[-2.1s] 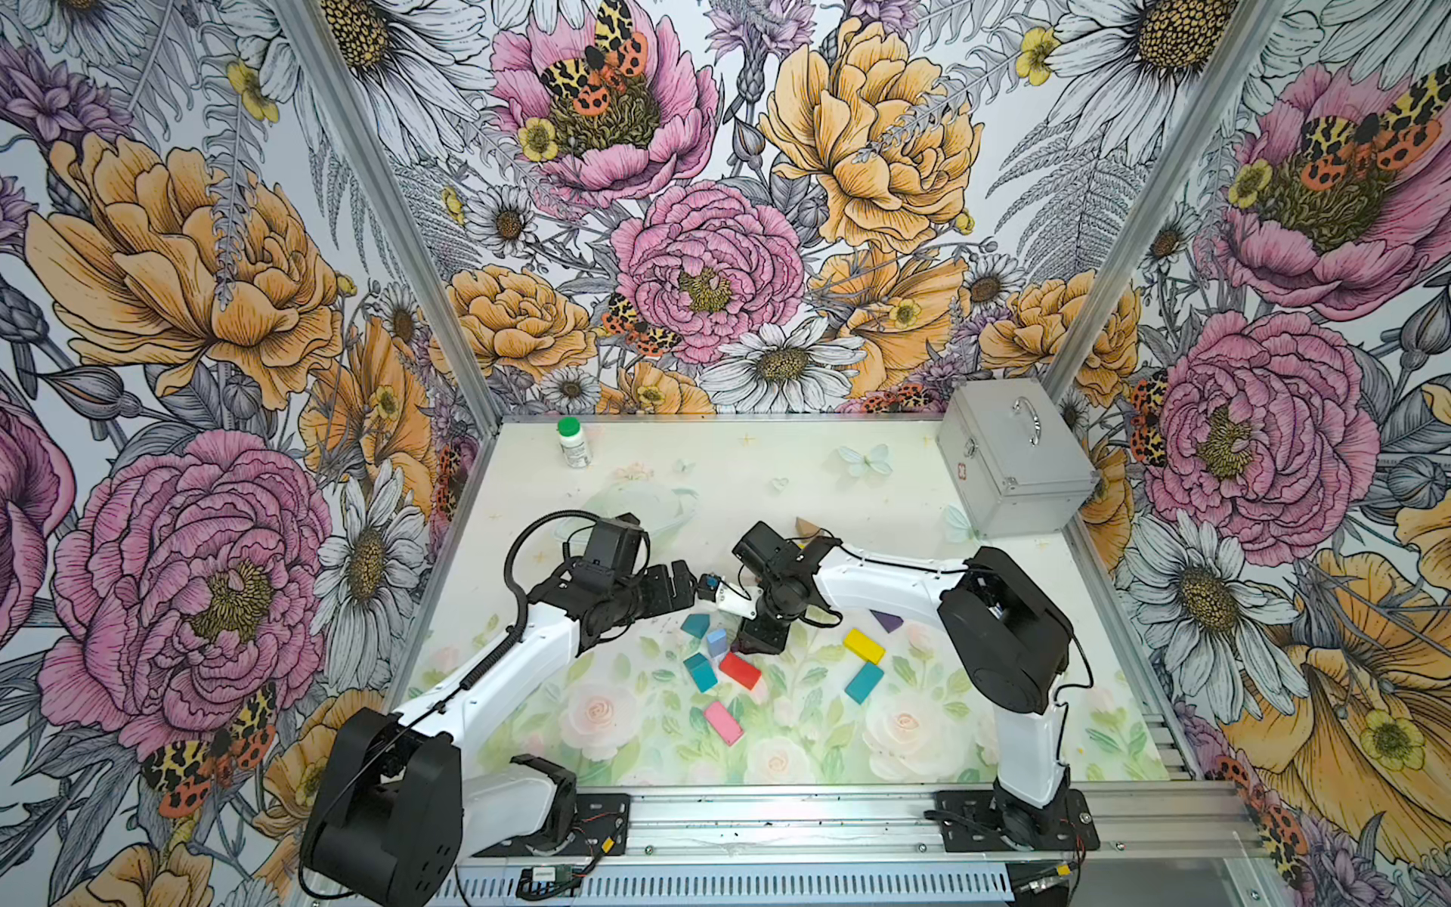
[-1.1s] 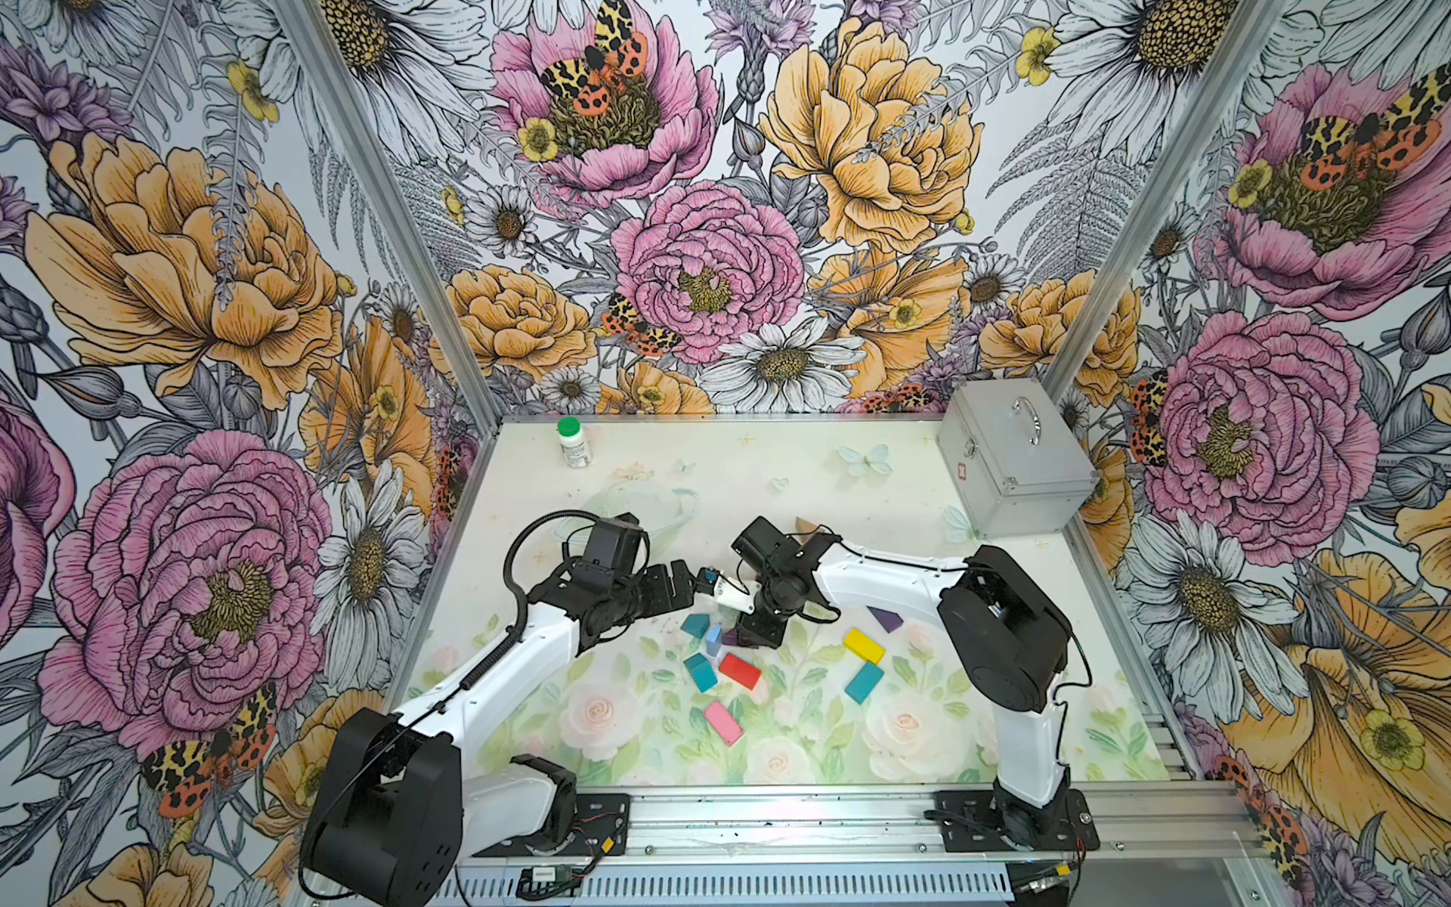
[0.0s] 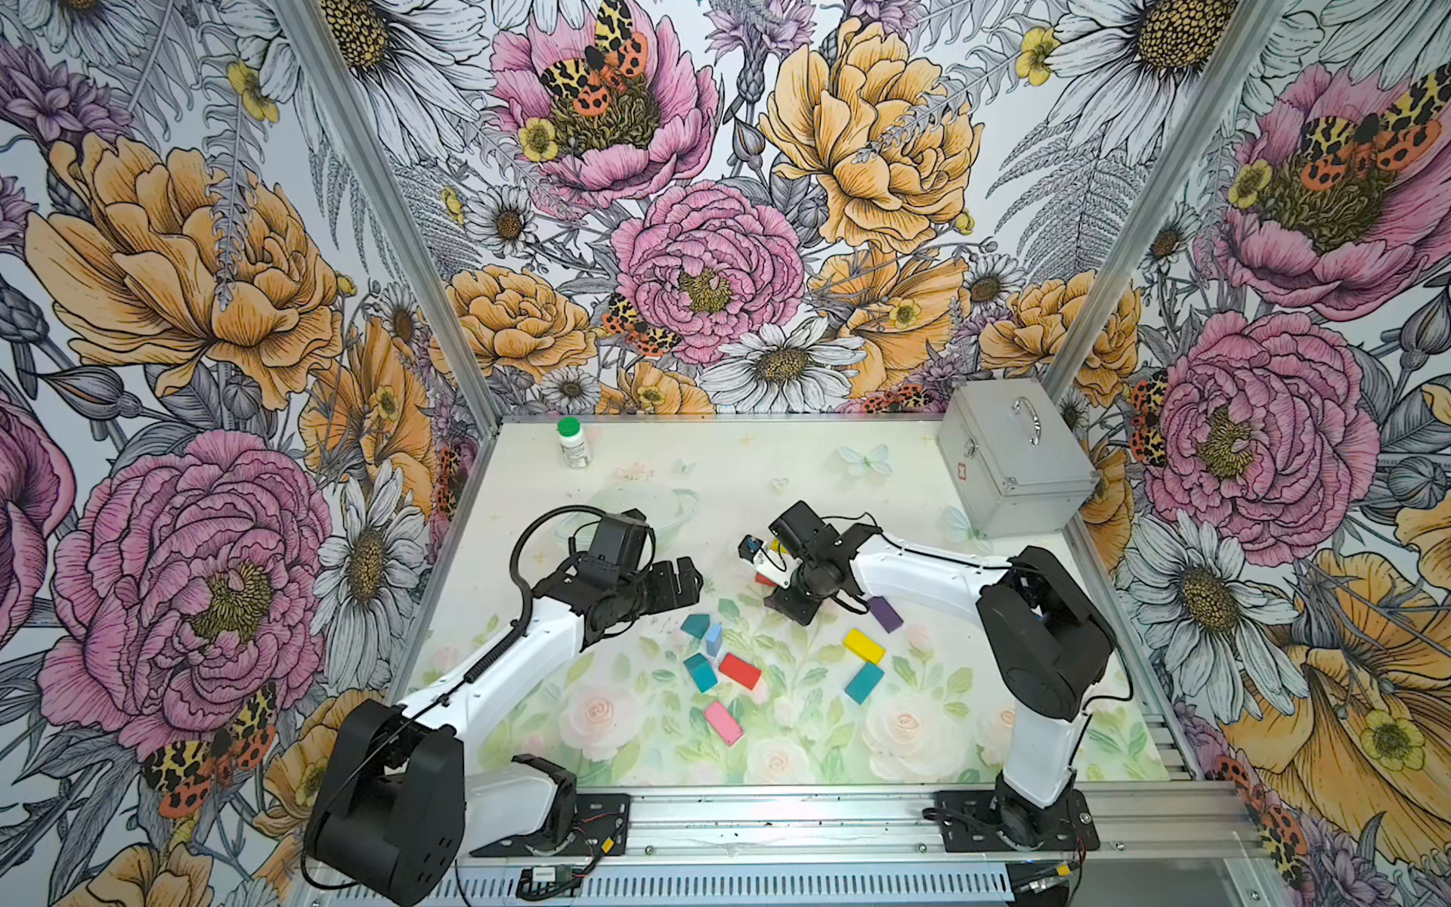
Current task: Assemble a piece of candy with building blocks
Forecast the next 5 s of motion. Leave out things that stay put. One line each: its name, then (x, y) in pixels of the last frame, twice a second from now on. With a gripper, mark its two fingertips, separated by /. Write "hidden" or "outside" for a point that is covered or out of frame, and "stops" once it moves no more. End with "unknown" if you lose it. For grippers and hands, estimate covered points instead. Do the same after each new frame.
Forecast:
light blue rectangular block: (714, 639) (714, 639) (714, 639) (714, 639) (714, 639) (714, 639) hidden hidden hidden (750, 639) hidden
left gripper: (701, 599)/(694, 569) (703, 599)/(698, 569) (705, 598)/(701, 569) (711, 591)/(708, 560) (720, 608)/(721, 575) (729, 631)/(735, 597) (740, 651)/(750, 618) (764, 653)/(775, 621) (757, 649)/(768, 617) (723, 642)/(732, 608) (741, 650)/(755, 621)
right gripper: (771, 608)/(784, 592) (771, 605)/(784, 590) (773, 607)/(785, 590) (801, 626)/(788, 601) (820, 626)/(800, 597) (831, 627)/(808, 598) (825, 649)/(794, 621) (827, 648)/(795, 618) (832, 645)/(801, 616) (834, 651)/(805, 621) (838, 669)/(807, 640)

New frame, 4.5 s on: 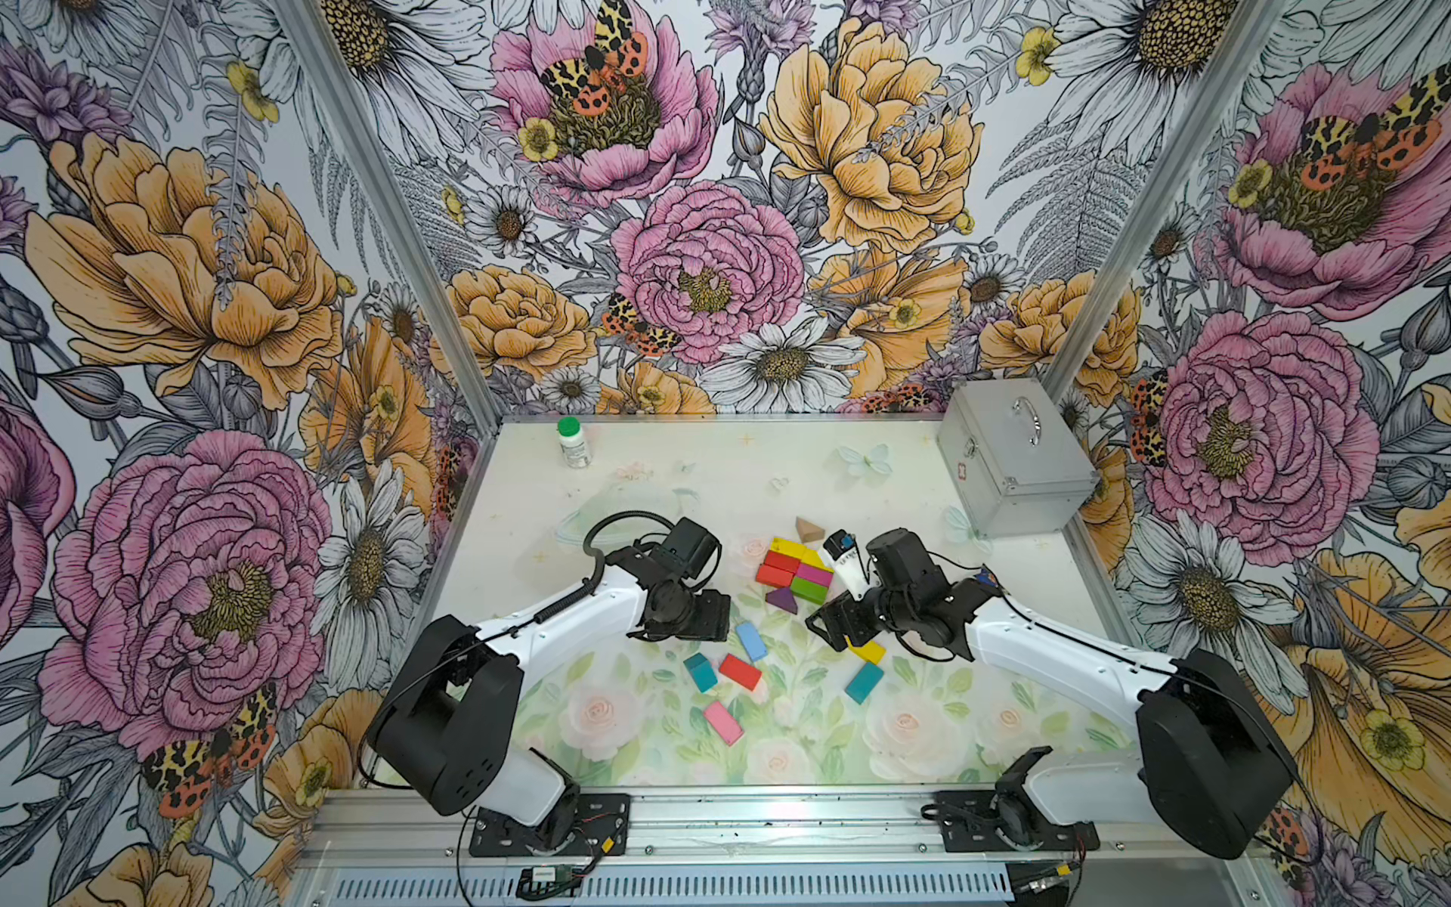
light blue rectangular block: (750, 639) hidden hidden hidden hidden hidden hidden (705, 535) hidden (705, 535) (705, 535)
left gripper: (723, 642)/(732, 608) (741, 650)/(755, 621) (758, 658)/(778, 634) (758, 658)/(778, 635) (752, 642)/(771, 619) (732, 595)/(743, 573) (707, 546)/(712, 523) (728, 564)/(735, 538) (760, 625)/(774, 593) (761, 695)/(779, 664) (753, 684)/(769, 657)
right gripper: (834, 651)/(805, 621) (838, 669)/(807, 640) (843, 688)/(809, 658) (841, 685)/(807, 656) (838, 673)/(804, 644) (830, 654)/(796, 625) (822, 637)/(788, 607) (825, 634)/(792, 603) (839, 657)/(805, 624) (857, 709)/(816, 671) (849, 699)/(811, 662)

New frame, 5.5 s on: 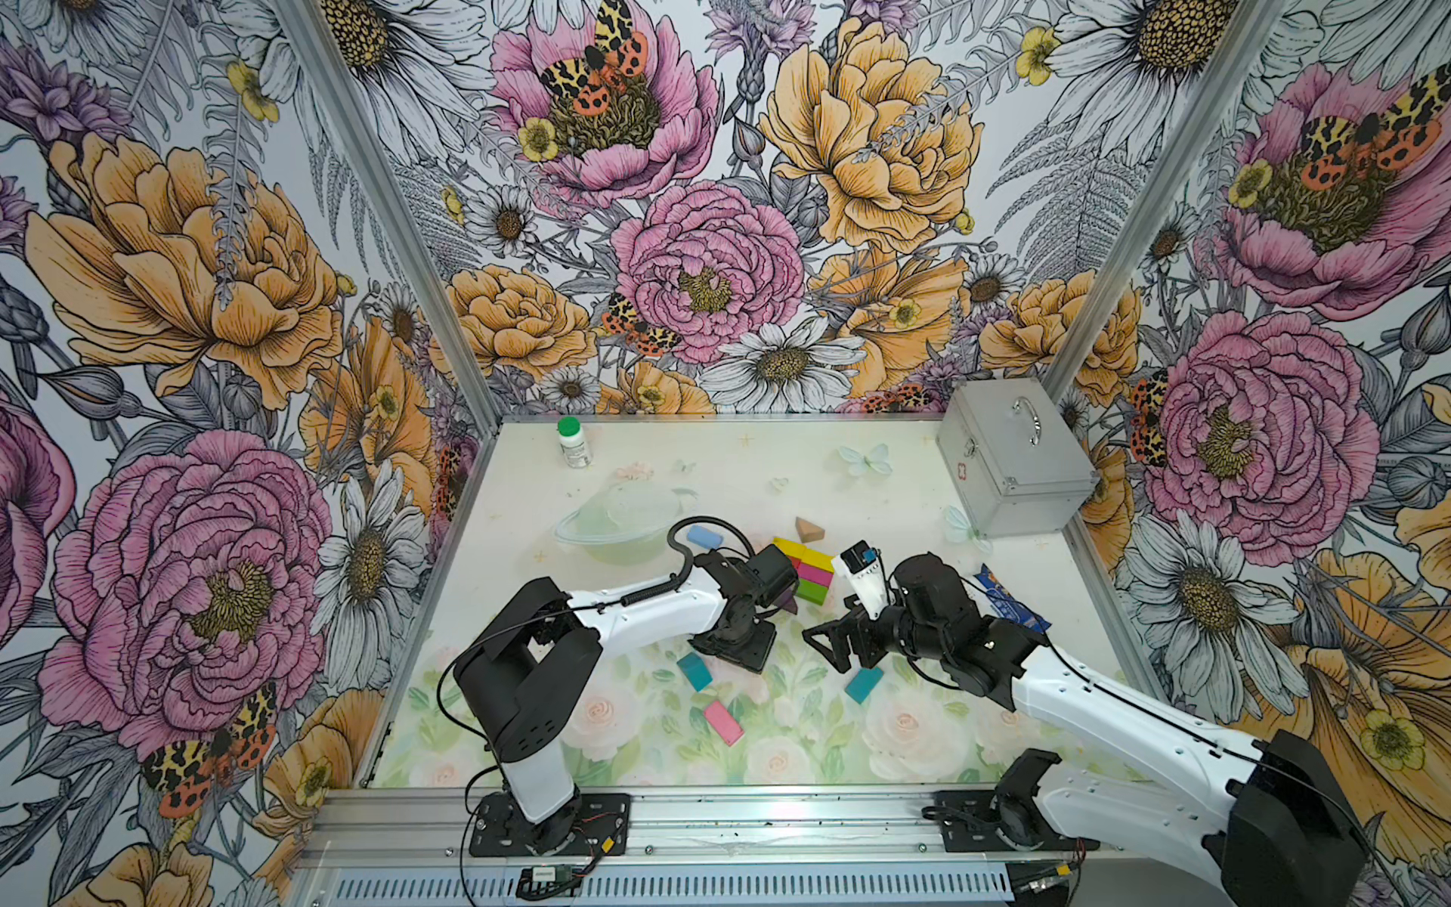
left gripper: (755, 671)/(771, 644) (737, 556)/(744, 531) (722, 557)/(728, 534) (706, 558)/(713, 537) (710, 555)/(715, 534) (716, 575)/(725, 546) (747, 627)/(762, 593) (827, 649)/(849, 617) (869, 661)/(890, 634) stops
right gripper: (839, 671)/(803, 635) (822, 610)/(790, 576) (816, 606)/(783, 575) (810, 603)/(776, 574) (809, 603)/(775, 574) (819, 617)/(787, 586) (854, 648)/(829, 613) (899, 661)/(887, 621) (930, 634)/(923, 595) stops

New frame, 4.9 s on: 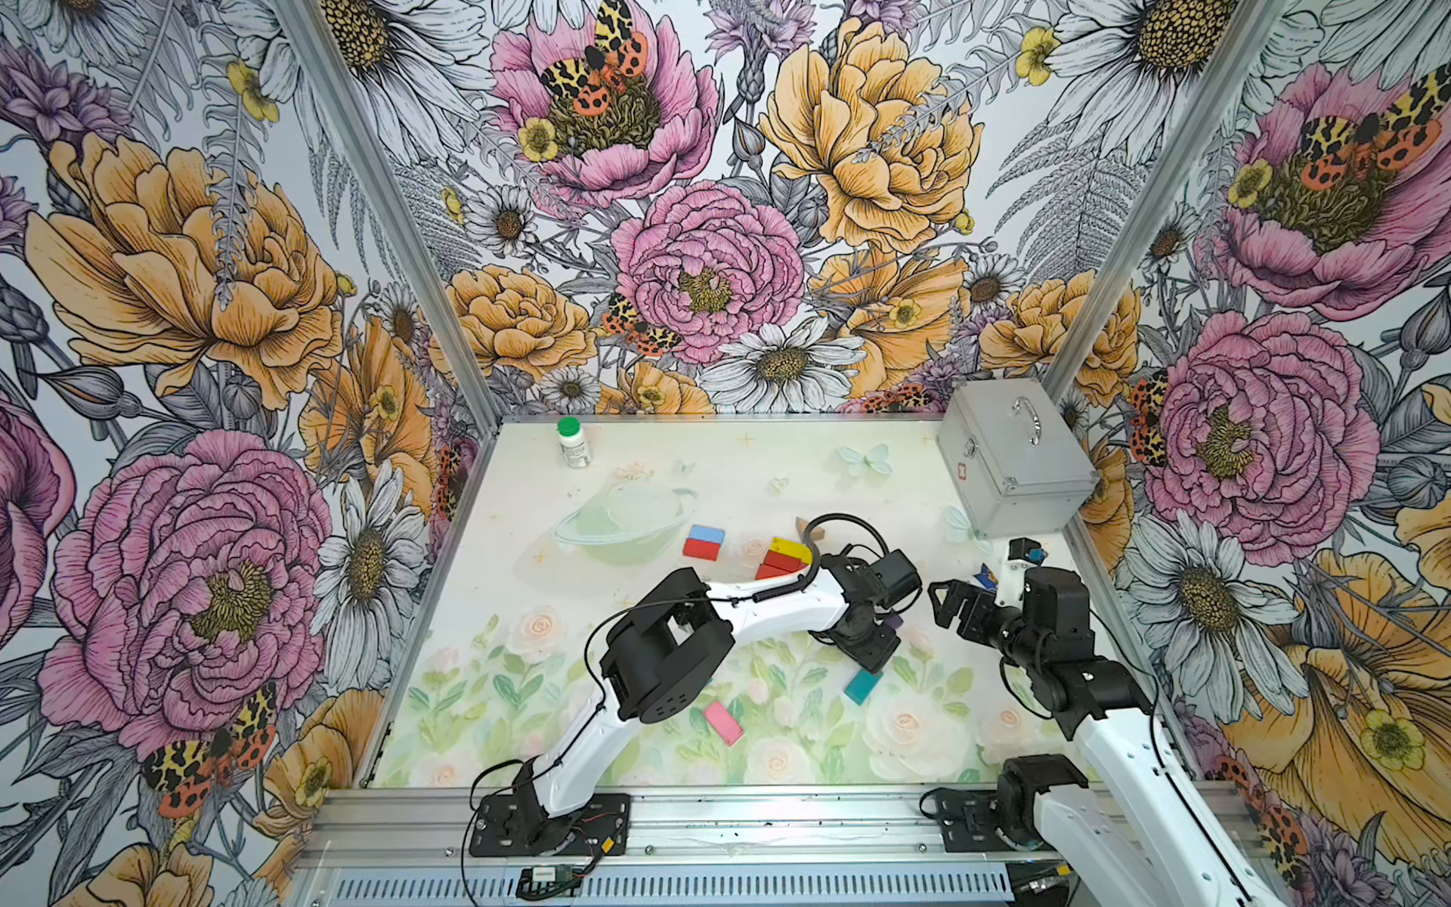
left gripper: (873, 667)/(893, 646) (850, 640)/(868, 617) (800, 585)/(814, 560) (705, 558)/(712, 533) (698, 574)/(705, 553) (702, 574)/(710, 552) (739, 584)/(752, 554) (870, 619)/(893, 590) (893, 639)/(919, 611) (890, 634)/(912, 611) (836, 603)/(855, 581)
right gripper: (939, 626)/(930, 585) (935, 627)/(923, 586) (921, 630)/(902, 592) (821, 633)/(791, 599) (807, 630)/(766, 596) (810, 624)/(773, 592) (839, 613)/(812, 578) (920, 596)/(906, 559) (957, 597)/(947, 563) (957, 599)/(945, 565) (940, 620)/(925, 585)

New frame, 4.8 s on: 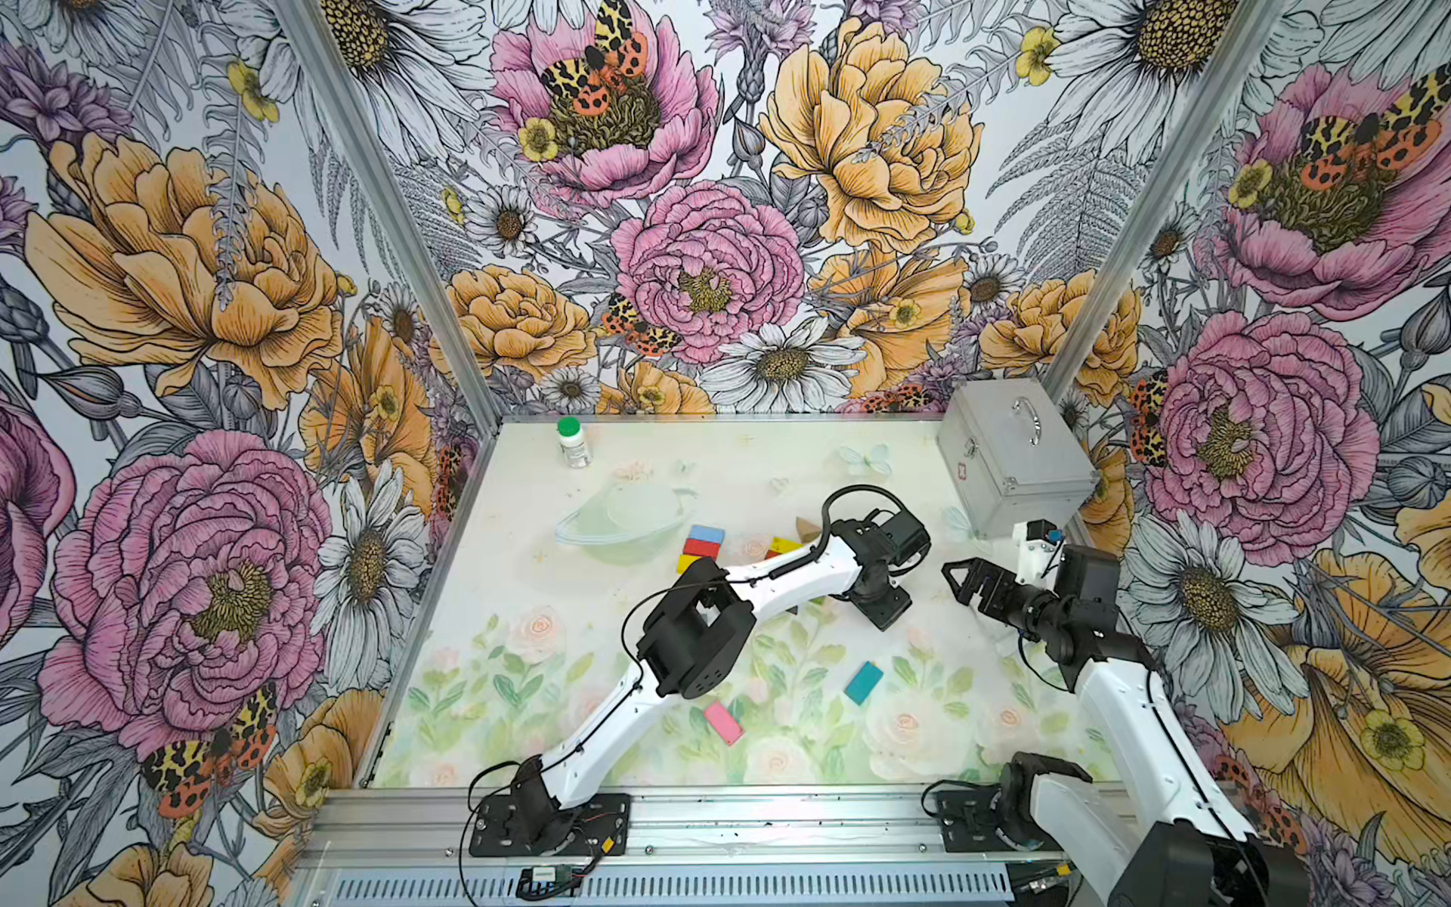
left gripper: (884, 628)/(907, 605) (764, 567)/(777, 544) (693, 538)/(700, 514) (672, 536)/(677, 513) (669, 535)/(673, 514) (672, 527)/(677, 503) (704, 535)/(712, 506) (771, 580)/(784, 546) stops
right gripper: (957, 599)/(945, 565) (915, 652)/(894, 615) (875, 676)/(848, 639) (817, 656)/(783, 621) (784, 642)/(745, 608) (790, 639)/(750, 603) (817, 650)/(786, 613) (848, 687)/(837, 653) (838, 685)/(827, 652) stops

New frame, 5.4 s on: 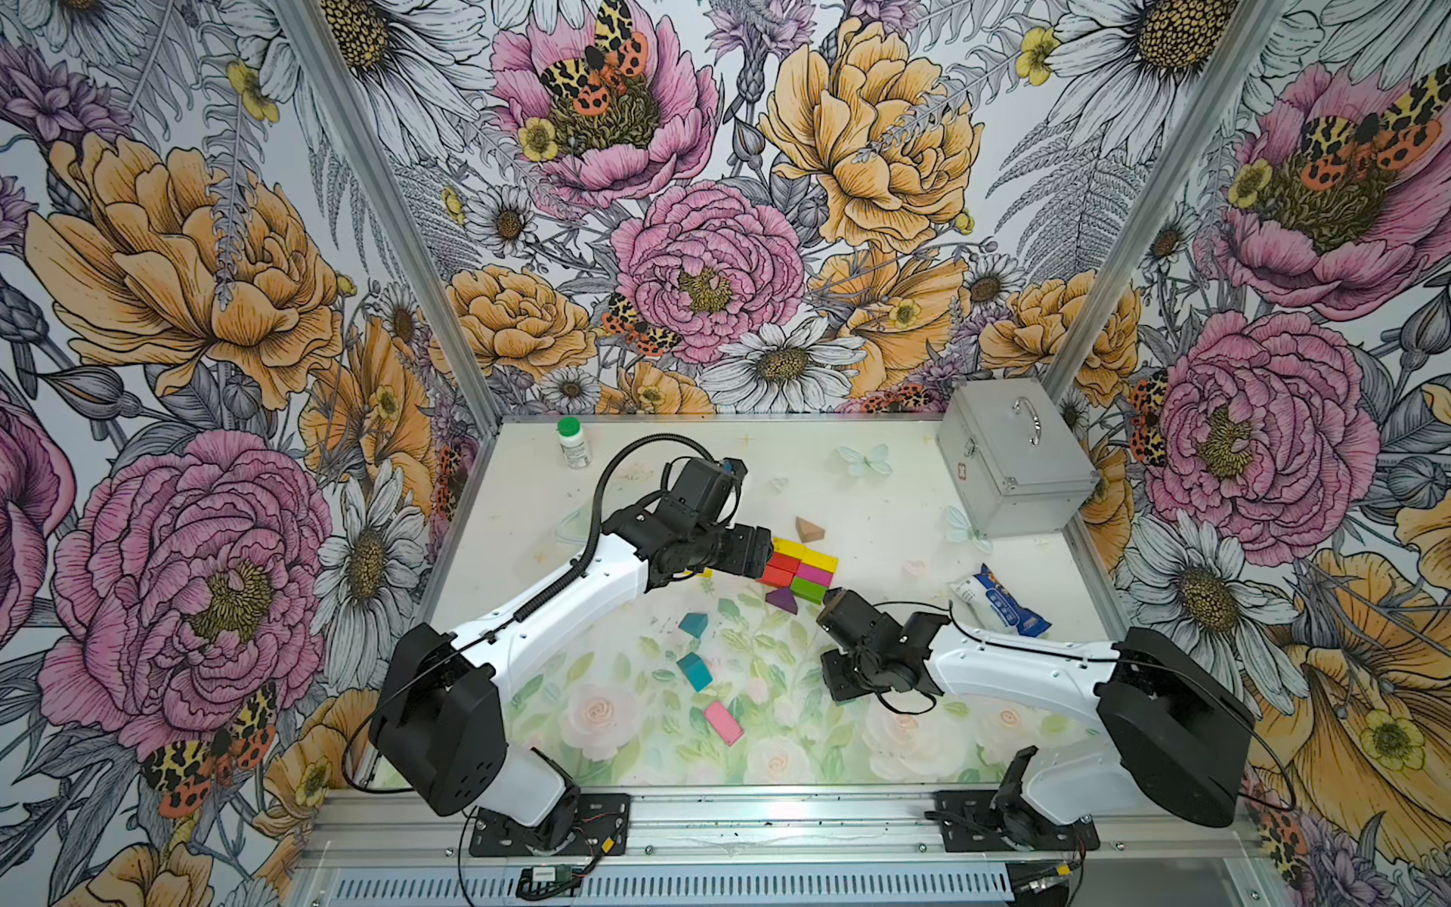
left gripper: (759, 576)/(773, 542) (696, 549)/(701, 515) (654, 547)/(653, 514) (612, 545)/(605, 513) (598, 544)/(591, 511) (594, 546)/(589, 512) (662, 557)/(664, 523) (675, 573)/(684, 541) (671, 580)/(680, 553) stops
right gripper: (834, 696)/(825, 669) (764, 594)/(748, 569) (712, 588)/(706, 565) (660, 582)/(664, 561) (645, 580)/(653, 558) (644, 580)/(653, 556) (750, 623)/(717, 604) (783, 643)/(746, 616) (788, 629)/(752, 604) (793, 621)/(757, 595) (796, 617)/(759, 590)

